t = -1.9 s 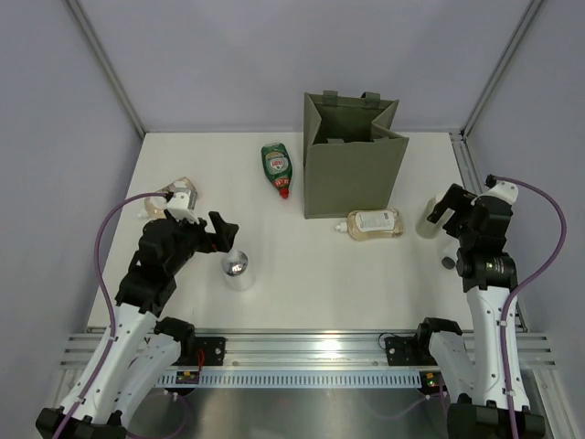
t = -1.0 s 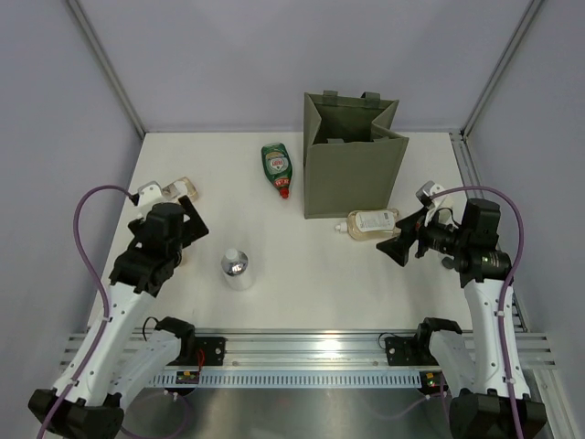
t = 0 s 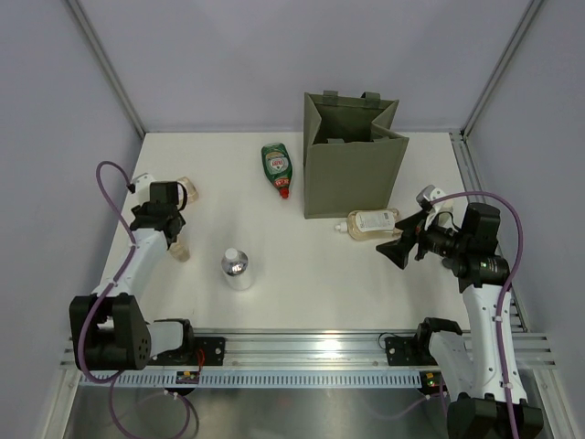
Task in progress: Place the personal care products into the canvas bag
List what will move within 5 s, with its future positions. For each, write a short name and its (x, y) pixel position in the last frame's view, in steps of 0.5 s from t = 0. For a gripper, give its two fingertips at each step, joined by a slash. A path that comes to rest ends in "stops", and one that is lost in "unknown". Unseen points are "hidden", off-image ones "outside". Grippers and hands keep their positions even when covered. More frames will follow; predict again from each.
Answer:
clear amber soap bottle: (174, 240) (197, 227) (242, 221) (264, 221) hidden hidden hidden (329, 230) (365, 106) (348, 112) hidden
robot's left gripper: (154, 230)/(169, 222) (171, 220)/(186, 210) (230, 211)/(241, 200) (256, 217)/(265, 203) (268, 218)/(274, 202) (269, 221)/(275, 205) (271, 216)/(277, 187) (261, 205)/(275, 182) (238, 215)/(263, 209) (222, 227)/(251, 224) (208, 244)/(239, 235)
robot's right gripper: (377, 246)/(395, 224) (377, 249)/(393, 226) (346, 243)/(359, 216) (282, 243)/(296, 211) (275, 242)/(290, 212) (281, 232)/(289, 213) (302, 238)/(307, 219) (324, 244)/(329, 225) (371, 77)/(390, 70) (336, 141)/(350, 135) (330, 143)/(351, 126)

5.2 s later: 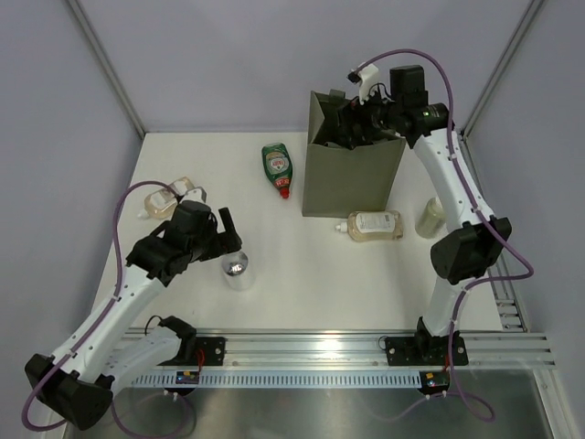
silver bottle with white cap: (237, 269) (237, 269) (239, 268) (243, 265) (267, 262) (290, 246) (305, 258) (313, 267) (320, 259) (325, 265) (336, 166)
robot's left gripper: (208, 249)/(239, 240) (217, 259)/(250, 255) (222, 261)/(254, 260) (230, 255)/(256, 254) (257, 251)/(280, 246) (273, 246)/(291, 234) (298, 231)/(298, 230) (254, 238)/(269, 233) (195, 239)/(227, 236) (186, 250)/(216, 244) (192, 247)/(222, 242)
robot's right gripper: (333, 139)/(354, 120) (349, 226)/(359, 197) (351, 250)/(358, 221) (346, 249)/(349, 222) (311, 265)/(317, 238) (290, 264)/(299, 235) (285, 262)/(288, 230) (306, 280)/(297, 249) (311, 279)/(303, 251) (314, 283)/(312, 260) (321, 127)/(336, 108)

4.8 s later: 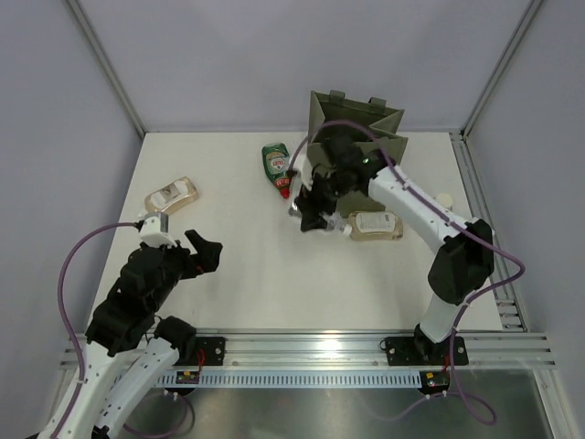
silver bottle with white cap: (318, 218) (363, 85) (348, 116) hidden hidden hidden hidden hidden hidden hidden hidden
clear amber soap bottle: (169, 198) (169, 198) (169, 198) (169, 198) hidden hidden (166, 200) (165, 201) (168, 202) (182, 200) (234, 178)
olive canvas bag: (352, 155) (352, 155) (350, 160) (346, 163) stops
robot's left gripper: (189, 249)/(219, 243) (195, 244)/(226, 240) (198, 244)/(229, 240) (198, 244)/(230, 241) (187, 224)/(220, 217) (166, 195)/(196, 200) (159, 186)/(187, 195) (157, 186)/(184, 194) (158, 201)/(185, 200) (174, 209)/(194, 203) (244, 212)/(258, 200)
robot's right gripper: (302, 228)/(308, 207) (347, 67)/(372, 59) (328, 134)/(345, 125) (329, 121)/(349, 105) (351, 193)/(359, 159) (352, 259)/(356, 233) (352, 262)/(355, 236) (352, 262)/(355, 236) (354, 262)/(357, 235) (359, 264)/(361, 236) (363, 270)/(367, 239)

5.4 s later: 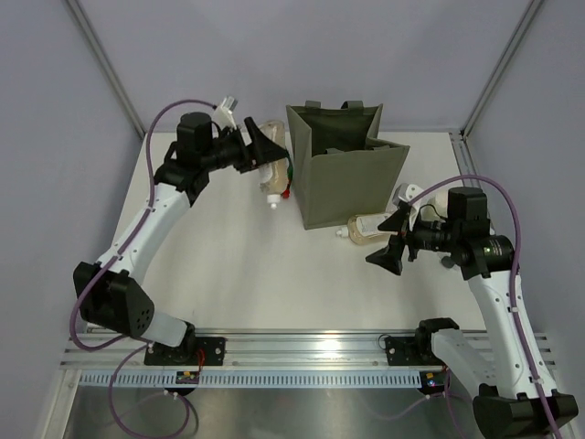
clear amber soap bottle: (272, 162) (316, 112) hidden hidden hidden hidden hidden hidden hidden hidden hidden
amber soap bottle with white label: (373, 228) (373, 228) (373, 228) (373, 228) (373, 227) (373, 225) (368, 241) (355, 141) (343, 125) (343, 140) hidden
robot's left gripper: (272, 158)/(287, 151) (317, 85)/(336, 81) (325, 116)/(349, 122) (310, 86)/(340, 100) (235, 199)/(265, 213) (226, 236)/(254, 243) (228, 237)/(255, 238) (237, 238)/(263, 235) (239, 225)/(266, 218) (247, 194)/(273, 184) (257, 178)/(282, 168)
robot's right gripper: (367, 257)/(378, 227) (375, 242)/(393, 219) (375, 247)/(392, 223) (386, 249)/(392, 217) (377, 243)/(375, 215) (376, 237)/(374, 212) (373, 261)/(373, 236) (345, 175)/(360, 151) (332, 114)/(357, 105) (337, 126)/(361, 107) (367, 159)/(389, 135)

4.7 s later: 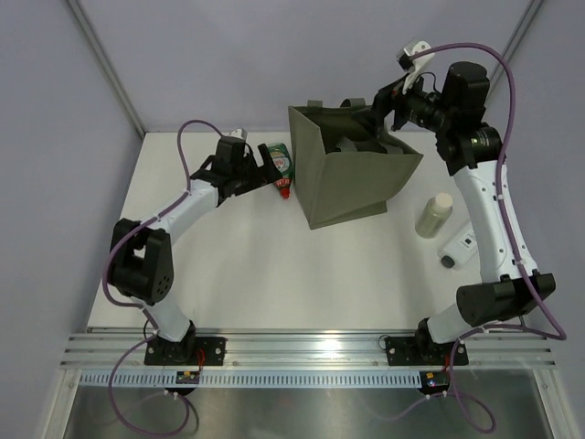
green dish soap bottle with red cap: (277, 168) (277, 168) (278, 170) (275, 175) (267, 198) (259, 225) (257, 222) (256, 220) (259, 216) (264, 213) (268, 216)
robot's left gripper: (254, 185)/(280, 175) (261, 168)/(286, 158) (265, 174)/(290, 166) (261, 180)/(286, 177) (253, 208)/(279, 204) (248, 234)/(273, 231) (241, 221)/(270, 220) (239, 218)/(268, 221) (245, 212)/(270, 215) (251, 213)/(278, 217) (254, 217)/(280, 223)
robot's right gripper: (353, 115)/(378, 92) (370, 199)/(390, 177) (375, 212)/(394, 195) (377, 216)/(395, 199) (377, 226)/(395, 207) (376, 228)/(392, 210) (376, 229)/(393, 210) (376, 230)/(392, 211) (375, 234)/(390, 214) stops

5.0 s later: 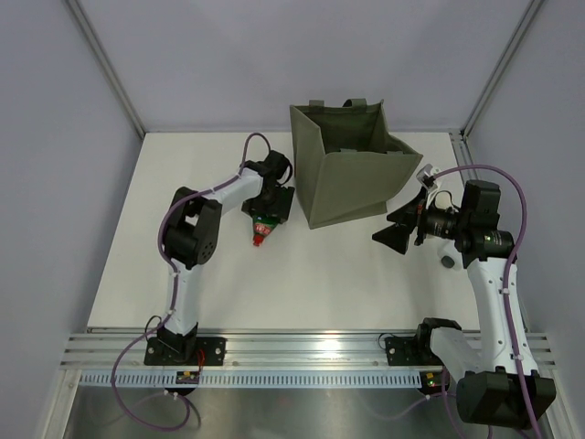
green dish soap bottle with red cap: (268, 216) (269, 233) (287, 233) (285, 233) (285, 234) (287, 233) (287, 235) (281, 245) (293, 246) (302, 245) (298, 250)
robot's left gripper: (254, 217)/(281, 223) (257, 238)/(281, 235) (274, 253)/(291, 245) (253, 236)/(275, 225) (261, 229)/(289, 218) (268, 227)/(296, 218) (269, 234)/(297, 226) (266, 237)/(293, 231) (287, 242)/(306, 235) (291, 242)/(304, 237) (302, 244)/(306, 241)
robot's right gripper: (373, 235)/(387, 217) (365, 249)/(375, 230) (325, 262)/(337, 248) (299, 250)/(320, 236) (341, 228)/(357, 208) (349, 238)/(362, 219) (354, 236)/(366, 217) (356, 236)/(367, 218) (356, 238)/(365, 219) (336, 250)/(348, 235) (325, 255)/(338, 243)

